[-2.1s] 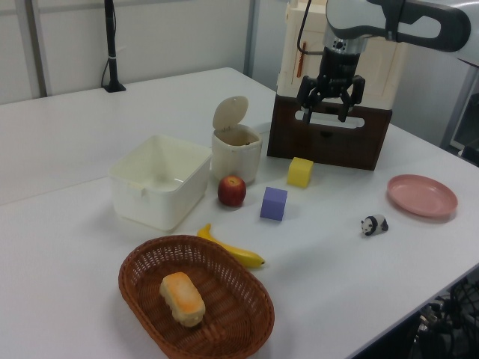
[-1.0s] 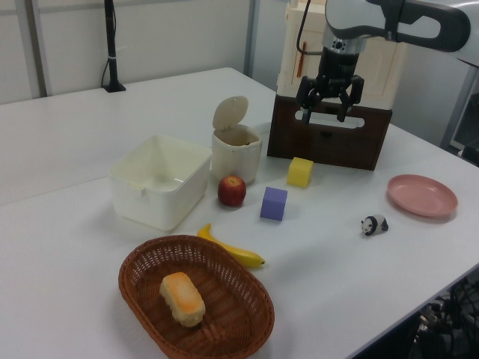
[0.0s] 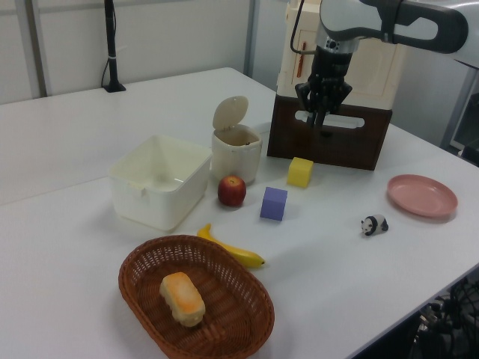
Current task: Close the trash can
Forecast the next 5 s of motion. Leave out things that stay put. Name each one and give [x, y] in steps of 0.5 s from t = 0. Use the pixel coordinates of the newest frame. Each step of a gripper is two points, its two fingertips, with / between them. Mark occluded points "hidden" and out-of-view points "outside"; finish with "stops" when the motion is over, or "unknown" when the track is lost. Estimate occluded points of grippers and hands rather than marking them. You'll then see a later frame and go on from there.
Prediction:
gripper: [318, 124]/[310, 125] [311, 120]/[310, 120] [298, 108]/[298, 108] [284, 101]/[284, 101] [272, 84]/[272, 84] [255, 76]/[255, 76] [238, 84]/[238, 84] [237, 86]/[236, 86] [236, 90]/[236, 90] stops

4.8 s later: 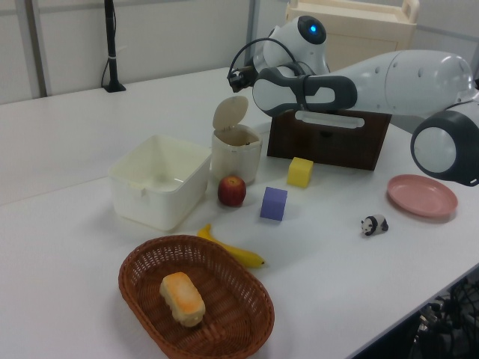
white trash can lid: [231, 113] [231, 113] [231, 113] [231, 113] [231, 113] [232, 114] [232, 116] [234, 120] [236, 124] [237, 128] [238, 131]
gripper: [235, 89]/[235, 89] [237, 94]/[237, 94] [238, 91]/[238, 91] [238, 85]/[238, 86] [236, 93]/[235, 93] [235, 96]/[235, 96] [235, 103]/[235, 103] [236, 113]/[236, 113] [240, 116]/[240, 116] [242, 122]/[241, 122] [245, 127]/[245, 127]

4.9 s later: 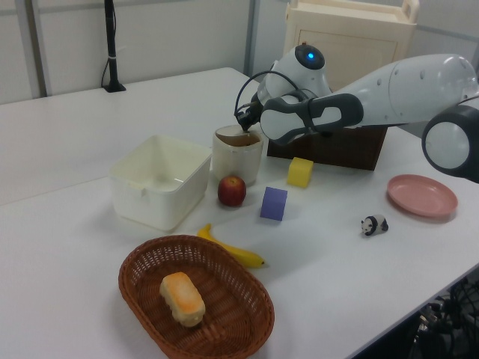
gripper: [244, 127]/[244, 127] [248, 132]/[247, 132] [248, 136]/[248, 136] [248, 138]/[248, 138] [248, 137]/[248, 137] [256, 104]/[256, 104] [283, 114]/[283, 114] [313, 127]/[303, 129] [332, 121]/[302, 126] [341, 115]/[309, 117] [341, 115]/[309, 116]

